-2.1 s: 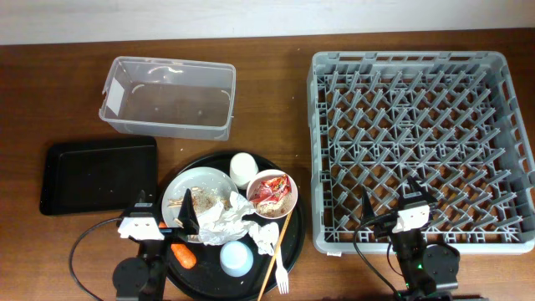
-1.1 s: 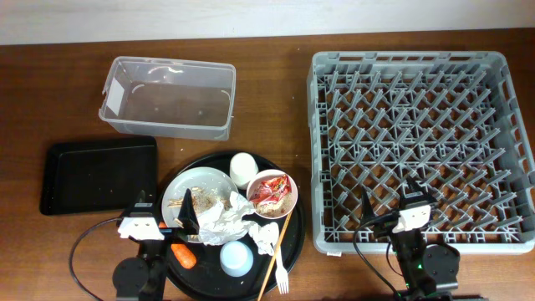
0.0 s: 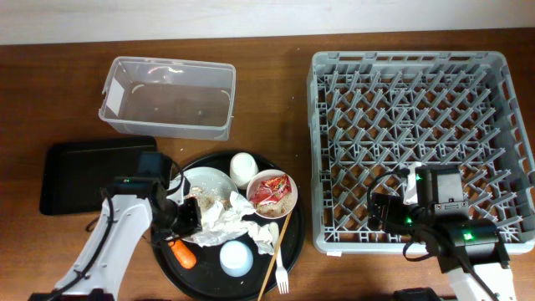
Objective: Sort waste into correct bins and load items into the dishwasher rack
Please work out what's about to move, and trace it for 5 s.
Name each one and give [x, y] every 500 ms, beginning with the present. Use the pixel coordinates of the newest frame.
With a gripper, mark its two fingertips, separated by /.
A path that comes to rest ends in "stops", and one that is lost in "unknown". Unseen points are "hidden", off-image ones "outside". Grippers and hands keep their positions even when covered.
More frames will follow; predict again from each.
large crumpled white napkin: [217, 228] [204, 130] [191, 113] [191, 113] hidden [190, 114] [190, 114] hidden [188, 114] stops
crumpled white tissue: [231, 209] [227, 209] [227, 209] [227, 209] hidden [208, 105] stops
small crumpled white tissue: [261, 237] [259, 237] [258, 237] [258, 237] [258, 237] [258, 237] [258, 237] [259, 237] [260, 238] [263, 242] [220, 157]
red wrapper: [271, 190] [271, 190] [271, 190] [271, 190] [271, 190] [271, 190] [275, 186] [211, 88] [199, 93] stops
robot's left gripper: [195, 233]/[202, 230] [180, 83]/[180, 83] [210, 198]/[247, 197] [233, 213]/[233, 213] [202, 94]/[203, 94] [251, 200]/[271, 207] [257, 196]/[257, 196] [175, 107]/[198, 103] [237, 223]/[273, 239] [260, 235]/[264, 237] [230, 133]/[230, 133]

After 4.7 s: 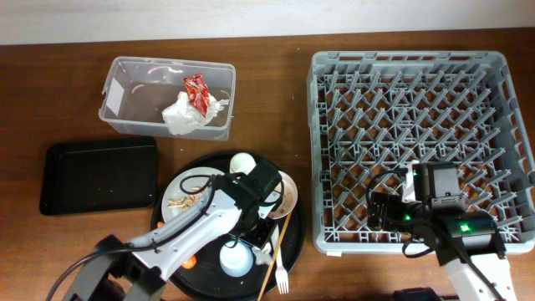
small crumpled white tissue: [261, 249] [192, 96] [193, 101] stops
white cup: [243, 170] [243, 170] [243, 170] [243, 170] [243, 170] hidden [487, 206] [486, 192] stops
robot's left gripper: [260, 239]/[260, 239] [194, 98]/[194, 98] [141, 181]/[184, 168] [116, 211]/[155, 188] stops
robot's right gripper: [369, 207]/[411, 214] [369, 207]/[411, 214] [357, 198]/[397, 202] [230, 175]/[261, 153] [234, 173]/[255, 158] [286, 124]/[309, 114] [499, 186]/[516, 204] [492, 166]/[509, 183] [464, 162]/[496, 190] [224, 265]/[250, 236] [243, 212]/[264, 196]

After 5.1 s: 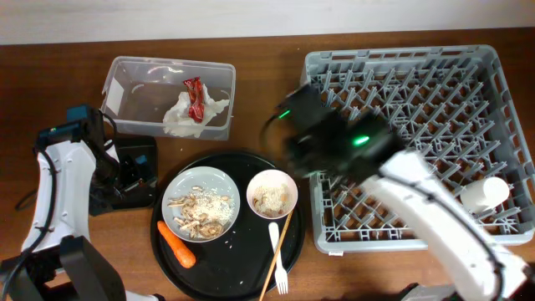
pink bowl: [272, 194] [272, 194] [272, 194] [272, 194] hidden [250, 192] [198, 172] [145, 153] [115, 147] [172, 160] [248, 182]
rice leftovers: [272, 199] [272, 199] [272, 199] [272, 199] hidden hidden hidden [133, 179] [124, 183] stops
robot's left gripper: [116, 209]/[154, 186] [116, 208]/[154, 185] [116, 208]/[154, 185] [205, 177]/[246, 178] [273, 205]/[294, 220] [275, 215]/[275, 215] [183, 159]/[183, 159] [137, 142]/[137, 142] [102, 139]/[102, 139] [134, 144]/[134, 144] [275, 192]/[275, 192]
robot's right gripper: [291, 158]/[316, 150] [505, 120]/[525, 137] [483, 121]/[517, 148] [390, 207]/[427, 220] stops

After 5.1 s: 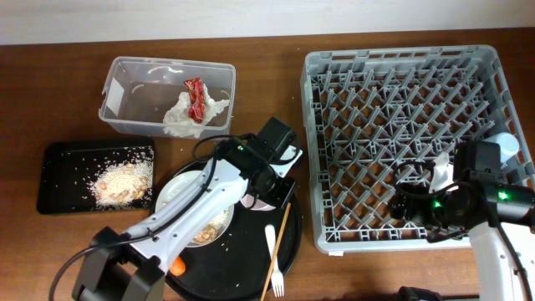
pink bowl: [262, 187] [267, 200] [267, 200] [266, 180] [372, 137] [478, 94] [499, 84] hidden hidden hidden [454, 98]
white plastic fork: [274, 261] [274, 261] [274, 261] [268, 269] stops
robot's left gripper: [281, 194]/[282, 195] [222, 181]/[242, 184] [134, 187]/[163, 175] [134, 188]/[164, 175] [136, 188]/[166, 175] [137, 188]/[166, 175] [137, 188]/[166, 175] [136, 187]/[166, 174] [197, 188]/[229, 189] [224, 195]/[247, 197] [229, 196]/[241, 197]
robot's right gripper: [389, 206]/[426, 219] [384, 193]/[422, 202] [269, 192]/[298, 174] [290, 172]/[290, 171] outside [514, 84]/[514, 85] [505, 92]/[506, 92] [426, 115]/[467, 115] [352, 173]/[392, 176] [363, 208]/[404, 212] [363, 208]/[404, 212]

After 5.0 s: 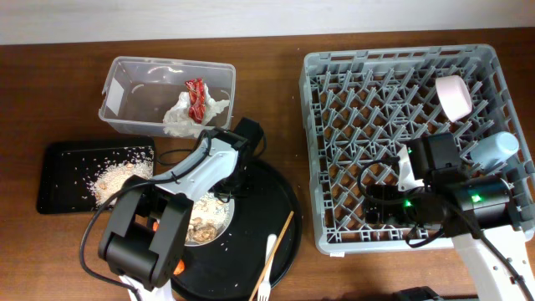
grey plate: [195, 207] [193, 197] [180, 191] [144, 176] [109, 161] [124, 145] [117, 140] [182, 171] [233, 196] [233, 196] [265, 165]
orange carrot: [169, 249] [160, 236] [154, 229] [154, 229] [154, 229] [154, 229] [154, 229] hidden hidden [154, 229] [154, 229]
white plastic fork: [267, 270] [249, 278] stops
wooden chopstick: [271, 258] [256, 266] stops
food scraps with rice: [195, 217] [191, 208] [178, 203] [145, 191] [111, 179] stops
robot's left gripper: [229, 196]/[241, 197] [233, 199]/[234, 199] [226, 191]/[226, 191] [185, 160]/[185, 160] [145, 141]/[145, 141] [138, 139]/[138, 139] [121, 138]/[121, 138] [231, 185]/[231, 185] [256, 199]/[264, 202] [138, 191]/[163, 183] [136, 190]/[162, 182]
robot's right gripper: [363, 208]/[404, 212] [365, 208]/[406, 212] [367, 208]/[409, 213] [367, 209]/[409, 213] [368, 210]/[409, 215] [368, 210]/[409, 215] [368, 210]/[409, 215] [368, 211]/[409, 217] [368, 214]/[410, 220] [261, 208]/[297, 191] [261, 203]/[261, 203]

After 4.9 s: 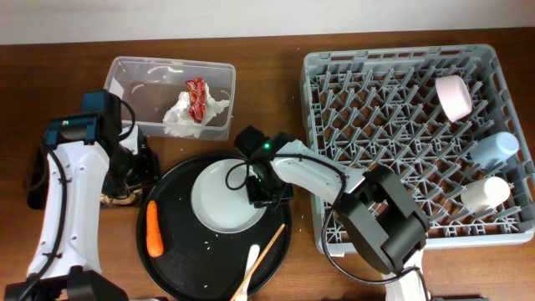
grey plate: [230, 196] [407, 43] hidden hidden hidden [374, 104] stops
orange carrot: [154, 229] [154, 229] [154, 229] [154, 229] [154, 229] [154, 229] [157, 228] [160, 224] [162, 218] hidden hidden
white plastic fork: [247, 279] [247, 279] [247, 279] [247, 279] [247, 279] [247, 279] [247, 279] [251, 270] [256, 257] stops
wooden chopstick: [255, 267] [255, 267] [255, 267] [255, 267] [255, 267] [255, 267] [255, 267] [258, 255] [262, 237] stops
round black tray: [214, 227] [214, 227] [214, 227] [214, 227] [214, 227] [214, 227] [214, 227] [216, 221] [218, 213] stops
robot's left gripper: [136, 190]/[162, 182] [136, 189]/[162, 181] [136, 189]/[162, 181] [136, 188]/[162, 180] [137, 188]/[163, 179] [142, 228]/[173, 216] [150, 259]/[180, 239] [161, 234]/[174, 224] [144, 180]/[151, 175] [68, 184]/[76, 173] [125, 201]/[155, 182]
robot's right gripper: [257, 206]/[269, 205] [439, 85]/[440, 85] [424, 97]/[425, 97] [427, 102]/[428, 102] [386, 110]/[387, 110] [421, 183]/[434, 188] [417, 197]/[430, 202] [417, 197]/[430, 202] [417, 197]/[430, 203] [417, 199]/[430, 204] [388, 187]/[413, 193]

